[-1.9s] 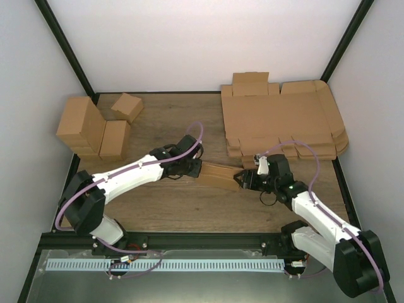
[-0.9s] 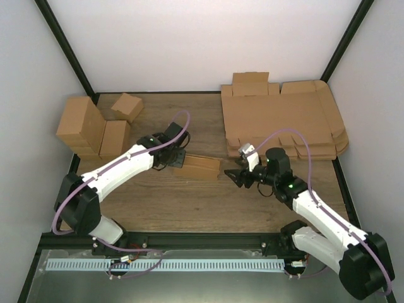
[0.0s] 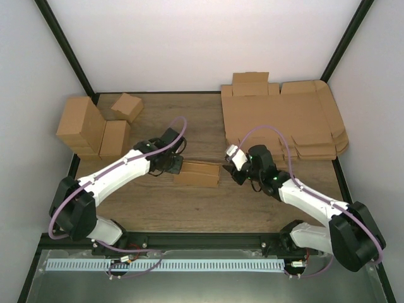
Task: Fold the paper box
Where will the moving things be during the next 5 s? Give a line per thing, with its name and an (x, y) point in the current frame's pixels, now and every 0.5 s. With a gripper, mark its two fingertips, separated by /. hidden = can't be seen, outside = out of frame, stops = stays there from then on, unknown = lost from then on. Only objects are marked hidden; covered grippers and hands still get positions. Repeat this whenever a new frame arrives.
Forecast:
brown cardboard box: (197, 174) (198, 175) (198, 181) (197, 184) (199, 187) (200, 192) (201, 194) (201, 193) (197, 175) (197, 169) (192, 175)
robot's left gripper: (174, 164)/(174, 164) (174, 167)/(174, 167) (174, 171)/(175, 171) (172, 173)/(179, 174) (173, 180)/(180, 180) (174, 185)/(182, 185) (176, 188)/(184, 187) (173, 188)/(186, 186) (163, 166)/(181, 163) (164, 172)/(184, 172) (182, 158)/(200, 170)
robot's right gripper: (223, 166)/(228, 161) (223, 165)/(223, 164) (222, 170)/(223, 170) (222, 173)/(222, 172) (221, 173)/(222, 173) (223, 180)/(224, 180) (224, 182)/(225, 182) (225, 182)/(225, 182) (219, 160)/(220, 160) (217, 156)/(217, 156) (213, 161)/(213, 160)

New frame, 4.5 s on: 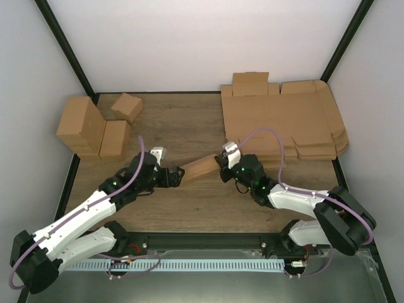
brown cardboard box: (198, 169) (192, 175) (190, 177) (188, 174) (191, 175) (191, 177) (192, 179) stops
robot's left gripper: (164, 171)/(184, 172) (183, 160)/(201, 172) (185, 167)/(199, 183) (184, 165)/(196, 177) (186, 167)/(197, 177) (187, 167)/(198, 177) (189, 169)/(199, 179) (190, 169)/(200, 179) (190, 168)/(200, 179) (190, 164)/(205, 180) (191, 157)/(208, 173)
robot's right gripper: (216, 157)/(217, 156) (212, 161)/(213, 161) (211, 161)/(211, 161) (209, 159)/(209, 159) (207, 157)/(207, 156) (209, 159)/(209, 159) (211, 163)/(211, 163) (212, 164)/(212, 164) (215, 174)/(218, 171) (216, 166)/(221, 162) (211, 164)/(215, 160)

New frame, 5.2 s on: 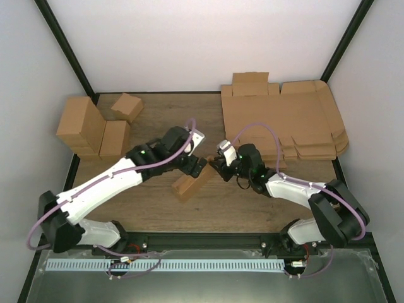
robot's left gripper: (186, 149)/(205, 163) (188, 163)/(193, 165) (186, 166)/(187, 167) (190, 174)/(190, 174) (192, 176)/(192, 176) (197, 159)/(198, 159) (207, 160)/(207, 160) (208, 161)/(208, 161) (206, 163)/(206, 163) stops
robot's right gripper: (211, 163)/(214, 159) (211, 159)/(213, 157) (211, 158)/(211, 158) (211, 161)/(212, 160) (210, 161)/(211, 161) (207, 165)/(208, 165) (207, 168)/(209, 166) stops

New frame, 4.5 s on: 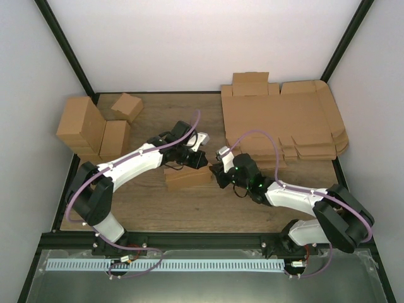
robot's left gripper: (206, 163)/(206, 163) (206, 164)/(206, 164) (205, 164)/(205, 164) (203, 160)/(203, 160) (179, 157)/(179, 157) (174, 169)/(174, 169) (170, 172)/(170, 172) (170, 183)/(170, 183) (167, 160)/(167, 160) (168, 162)/(168, 162) (168, 169)/(168, 169)
robot's right gripper: (210, 168)/(212, 166) (210, 167)/(210, 167) (208, 170)/(213, 167) (208, 166)/(215, 163) (208, 145)/(208, 145) (200, 157)/(200, 157) (198, 160)/(198, 160) (199, 166)/(200, 166) (199, 160)/(199, 160) (199, 172)/(199, 172) (199, 171)/(199, 171)

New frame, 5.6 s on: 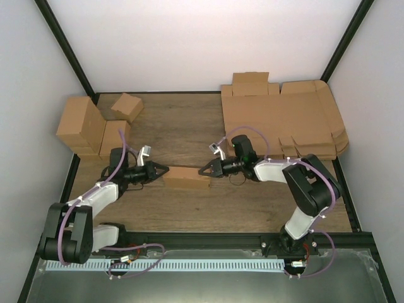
brown cardboard box: (186, 177) (186, 177) (186, 177) (186, 177) (186, 177) (186, 178) (191, 187) (192, 189) stops
robot's left gripper: (168, 169)/(168, 169) (168, 168)/(168, 168) (168, 168)/(168, 168) (167, 166)/(167, 166) (163, 166)/(167, 164) (167, 172)/(167, 172) (169, 183)/(170, 182) (170, 182)/(187, 181) (162, 186)/(179, 180) (161, 196)/(173, 187) (164, 200)/(175, 190)
robot's right gripper: (199, 173)/(199, 173) (200, 171)/(200, 171) (201, 177)/(201, 177) (200, 173)/(201, 173) (204, 169)/(205, 169) (202, 177)/(203, 177) (208, 191)/(209, 191) (215, 193)/(218, 192) (211, 176)/(219, 176) (212, 179)/(217, 179) (215, 177)/(217, 178)

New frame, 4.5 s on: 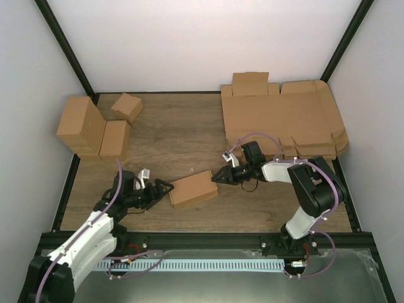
brown cardboard box: (193, 189) (195, 188) (197, 186) (197, 185) (198, 184) (198, 184) (197, 185) (195, 180) (158, 148) (118, 145) (110, 146)
robot's left gripper: (162, 196)/(173, 187) (165, 201)/(176, 190) (170, 195)/(178, 184) (177, 197)/(182, 188) (177, 192)/(181, 185) (179, 195)/(183, 187) (179, 196)/(183, 187) (179, 192)/(181, 186) (151, 168)/(151, 161) (118, 165)/(117, 157) (111, 164)/(110, 156)
robot's right gripper: (212, 179)/(217, 180) (215, 177)/(217, 178) (217, 176)/(219, 177) (218, 175)/(219, 176) (218, 175)/(220, 176) (218, 175)/(220, 175) (218, 175)/(220, 175) (218, 171)/(222, 172) (223, 148)/(228, 148) (224, 152)/(229, 152) (225, 153)/(229, 154)

